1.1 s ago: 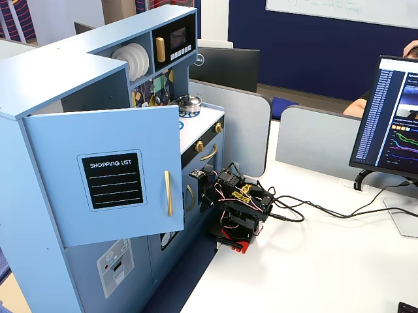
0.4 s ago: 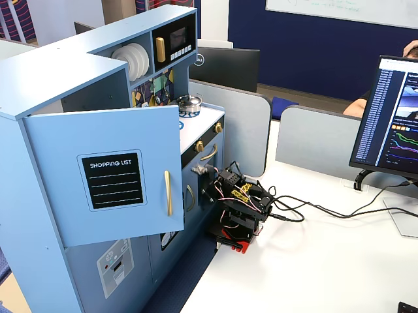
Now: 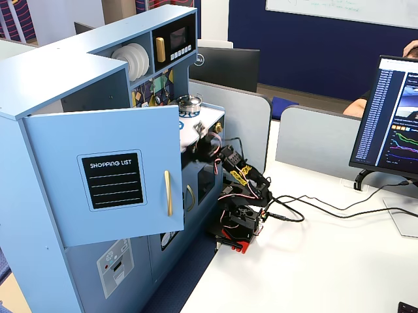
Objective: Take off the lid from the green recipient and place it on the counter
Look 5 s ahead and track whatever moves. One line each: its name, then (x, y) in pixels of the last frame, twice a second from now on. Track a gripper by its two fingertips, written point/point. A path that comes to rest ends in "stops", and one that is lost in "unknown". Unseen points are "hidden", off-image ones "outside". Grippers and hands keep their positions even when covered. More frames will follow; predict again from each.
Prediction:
green lid: hidden hidden hidden hidden hidden hidden (182, 119) (182, 125) stops
black robot gripper: (178, 166)/(180, 163) (166, 139)/(171, 132) (159, 132)/(166, 125) (160, 131)/(164, 126) (166, 129)/(169, 125) (173, 126)/(176, 123) (180, 123)/(184, 120) (182, 128)/(186, 125) (181, 125)/(190, 121) (181, 140)/(192, 134) (189, 185)/(193, 182)

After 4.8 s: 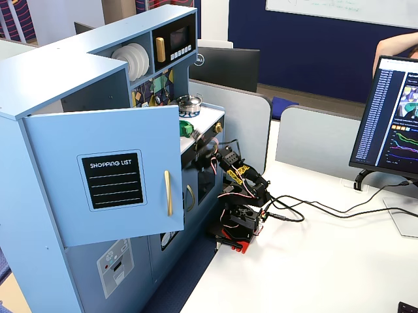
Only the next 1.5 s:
black robot gripper: (182, 170)/(187, 164) (199, 209)/(201, 207) stops

